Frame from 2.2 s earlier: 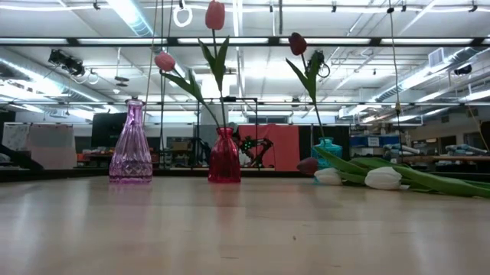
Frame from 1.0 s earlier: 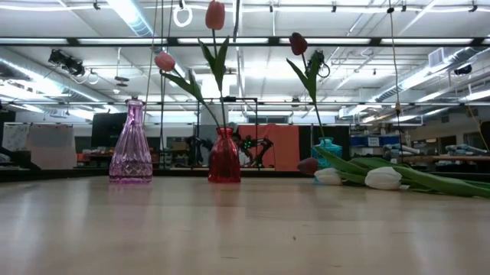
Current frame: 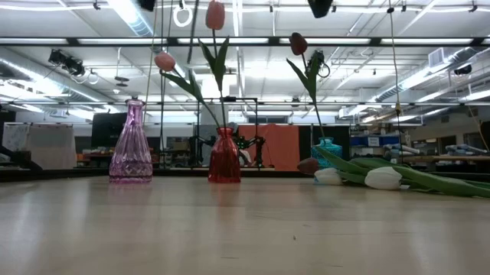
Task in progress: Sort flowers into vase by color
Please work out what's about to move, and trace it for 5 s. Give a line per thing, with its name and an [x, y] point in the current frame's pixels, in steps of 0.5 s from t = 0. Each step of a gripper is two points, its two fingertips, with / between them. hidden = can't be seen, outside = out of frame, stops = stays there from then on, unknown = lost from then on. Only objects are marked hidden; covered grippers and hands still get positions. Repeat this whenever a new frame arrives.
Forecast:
pink tulip: [196, 12] [195, 26] [204, 41] [214, 57] [225, 74] [227, 84] [233, 88] stops
robot's left gripper: outside [207, 30]/[207, 30] [212, 46]/[212, 45] [218, 53]/[218, 53] [234, 79]/[235, 79] [233, 88]/[235, 87] [228, 89]/[238, 87] [220, 72]/[229, 69] [206, 52]/[212, 45] [194, 27]/[197, 16] [183, 29]/[182, 13]
robot's right gripper: outside [299, 5]/[298, 16] [298, 5]/[296, 17] [294, 3]/[290, 15] [290, 7]/[286, 19] [290, 7]/[287, 19] [290, 7]/[287, 19] [290, 8]/[286, 20] [297, 49]/[296, 60] [324, 75]/[324, 84] [382, 118]/[384, 122]

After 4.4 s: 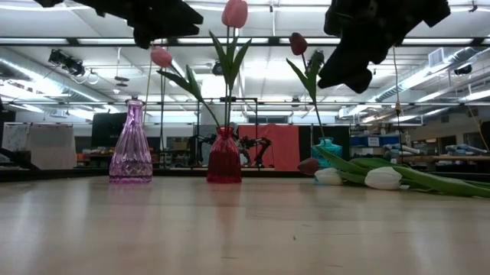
dark red tulip: [410, 173] [410, 173] [410, 173] [410, 173] [410, 173] [410, 173] [410, 173] [409, 172] [408, 169] [349, 122] [280, 51]
dark red tulip: [383, 173] [383, 173] [383, 173] [383, 173] [384, 175] [384, 175] [384, 175] [382, 175] [371, 176] [370, 180] [371, 180]
white tulip: [448, 185] [448, 185] [448, 185] [448, 185] [448, 185] [448, 185] [448, 185] [448, 185] [449, 185] [445, 186] [331, 195]
white tulip: [400, 181] [400, 181] [400, 181] [400, 181] [400, 181] [400, 181] [400, 181] [398, 181] [392, 180] stops
robot's left gripper: [198, 31]/[202, 21] [184, 27]/[184, 12] [180, 32]/[177, 15] [175, 32]/[173, 17] [175, 34]/[174, 19] [175, 34]/[174, 19] [175, 34]/[174, 19] [175, 34]/[174, 19] [174, 29]/[172, 13] [169, 11]/outside [207, 33]/[210, 13]
robot's right gripper: [321, 77]/[320, 86] [373, 109]/[374, 115] [385, 150]/[386, 150] [429, 164]/[430, 165] [442, 182]/[442, 181] [431, 169]/[431, 169] [441, 178]/[440, 177] [464, 186]/[464, 186] [460, 183]/[460, 183] [379, 139]/[379, 139] [267, 39]/[266, 41]

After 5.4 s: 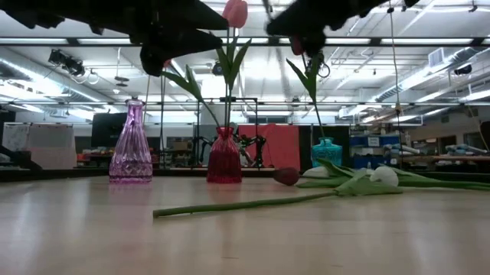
dark red tulip: [269, 15] [323, 32] [321, 58] [317, 84] [315, 96] stops
robot's left gripper: [222, 43]/[227, 26] [210, 33]/[212, 13] [193, 7]/outside [189, 11]/outside [187, 10]/outside [187, 13]/outside [186, 17]/outside [185, 20]/[183, 1] [185, 20]/[183, 1] [213, 62]/[219, 44] [290, 135]/[307, 128]
robot's right gripper: [269, 31]/[269, 32] [319, 33]/[319, 34] [319, 63]/[319, 63] [310, 86]/[310, 87] [314, 93]/[315, 93] [318, 93]/[321, 94] [322, 84]/[326, 86] [368, 118]/[370, 120] [399, 151]/[397, 154] [392, 130]/[390, 132] [366, 102]/[365, 106]

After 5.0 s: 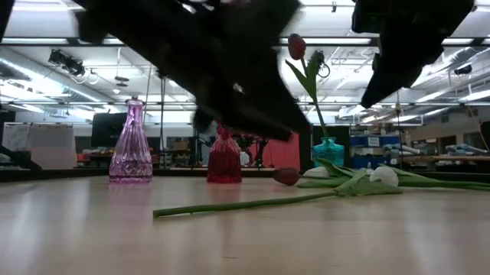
white tulip: [302, 197] [302, 197] [301, 196] [292, 162] [228, 94] [151, 30] [164, 20] [190, 20] [204, 18] [228, 32] [236, 69]
robot's left gripper: [290, 135]/[307, 128] [310, 181]/[329, 178] [324, 198]/[343, 198] [316, 192]/[317, 192] [255, 82]/[255, 82] outside outside outside outside [231, 20]/outside [251, 53]/[260, 40]
robot's right gripper: [366, 102]/[365, 106] [364, 98]/[363, 101] [359, 95]/[358, 98] [365, 92]/[363, 96] [368, 22]/[366, 29] [352, 36]/[350, 42] outside outside outside outside outside

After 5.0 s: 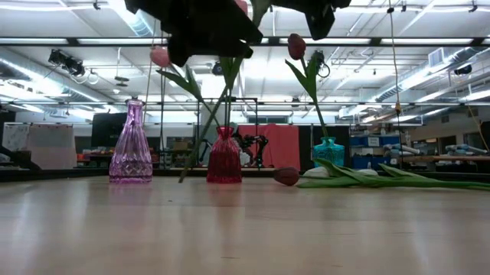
white tulip: [236, 69] [237, 64] [188, 34] [138, 15] [122, 14] [122, 15] [125, 15] [131, 19] [131, 39] [125, 73] [124, 77]
robot's left gripper: [251, 53]/[260, 40] [260, 40]/[260, 40] [211, 7]/[211, 7] [138, 14]/[138, 14] [125, 6]/[125, 6] [125, 11]/[125, 11] [128, 7]/[128, 6] [135, 16]/[136, 15] [137, 35]/[142, 26] [131, 48]/[136, 37] [125, 48]/[128, 36]
robot's right gripper: outside outside outside/[283, 7] [276, 30]/[275, 45] [275, 40]/[274, 54] [269, 31]/[269, 45] [269, 32]/[269, 45] [269, 32]/[269, 45] [270, 35]/[270, 47] [270, 52]/[271, 65] [273, 56]/[273, 69]

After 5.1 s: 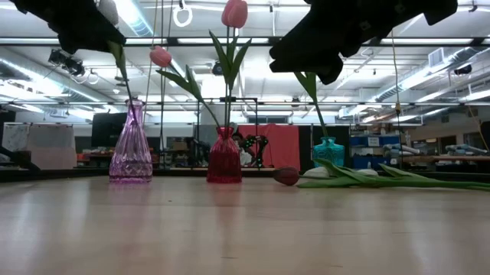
dark red tulip: [371, 180] [371, 180] [371, 180] [371, 180] [371, 180] [371, 180] [375, 181] [383, 180] [379, 176] [362, 138] [343, 74]
robot's left gripper: [123, 51]/[126, 41] [108, 42]/[106, 26] [68, 51]/[60, 29] [29, 27]/outside outside outside outside outside outside outside outside
robot's right gripper: [273, 56]/[273, 69] [276, 63]/[276, 75] [277, 65]/[277, 76] [345, 118]/[344, 123] [348, 148]/[346, 148] [330, 173]/[327, 169] [344, 180]/[341, 175] [357, 185]/[353, 180] [359, 185]/[359, 184] [332, 131]/[331, 131] [308, 52]/[307, 53]

